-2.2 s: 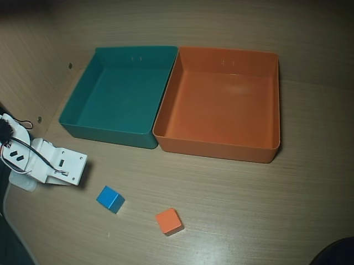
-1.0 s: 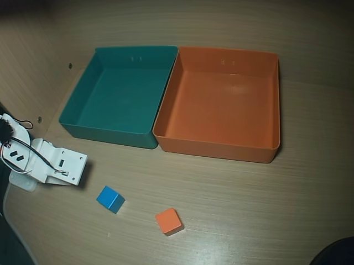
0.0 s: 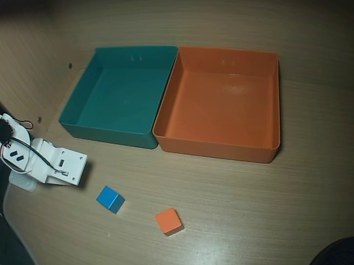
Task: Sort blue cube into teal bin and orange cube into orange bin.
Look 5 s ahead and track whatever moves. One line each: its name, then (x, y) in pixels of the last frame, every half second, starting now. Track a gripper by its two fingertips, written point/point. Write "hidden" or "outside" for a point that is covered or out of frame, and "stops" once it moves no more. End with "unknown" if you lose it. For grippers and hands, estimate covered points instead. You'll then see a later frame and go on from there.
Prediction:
blue cube: (111, 199) (111, 199) (111, 199) (111, 199) (111, 199) hidden hidden hidden hidden (119, 132) (115, 83)
gripper: (70, 186)/(71, 185) (70, 186)/(71, 185) (69, 184)/(70, 183) (62, 173)/(74, 148) (76, 185)/(93, 156) (103, 213)/(121, 186) (107, 214)/(123, 189) (109, 215)/(116, 204) (114, 216)/(122, 203) (128, 135)/(132, 120) (124, 75)/(121, 66)

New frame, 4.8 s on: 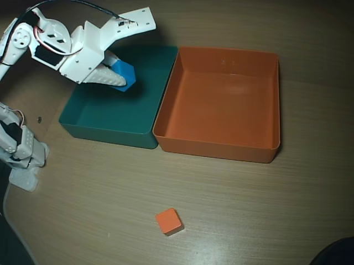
blue cube: (122, 76) (106, 95) (111, 97) (117, 100) (121, 102) (121, 102) hidden (121, 102) stops
gripper: (130, 82)/(129, 71) (113, 98)/(110, 90) (112, 99)/(108, 86) (111, 100)/(105, 80) (118, 99)/(116, 93) (133, 106)/(133, 106) (160, 206)/(161, 206) (176, 235)/(178, 233) (181, 230)/(189, 203) (180, 235)/(183, 206) (177, 241)/(176, 215)

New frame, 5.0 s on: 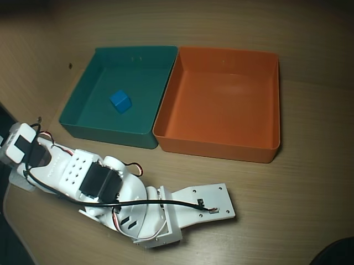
orange cube: hidden hidden (175, 223) (181, 136) (182, 91) (186, 89) (193, 96) (201, 104) stops
gripper: (177, 241)/(176, 215) (179, 240)/(178, 226) (182, 237)/(182, 221) (193, 162)/(193, 146) (194, 82)/(190, 71) (199, 93)/(194, 83) (207, 96)/(202, 86) (205, 95)/(194, 70) (206, 96)/(195, 71) (206, 96)/(206, 96) (206, 94)/(206, 94)

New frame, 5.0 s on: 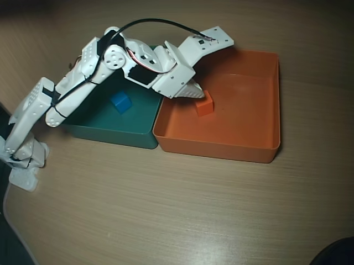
gripper: (206, 94)/(206, 94) (171, 88)/(171, 88) (126, 89)/(126, 89) (96, 103)/(96, 103) (66, 142)/(66, 142) (70, 165)/(70, 165) (69, 178)/(69, 177) (74, 189)/(74, 189) (71, 189)/(71, 188) stops

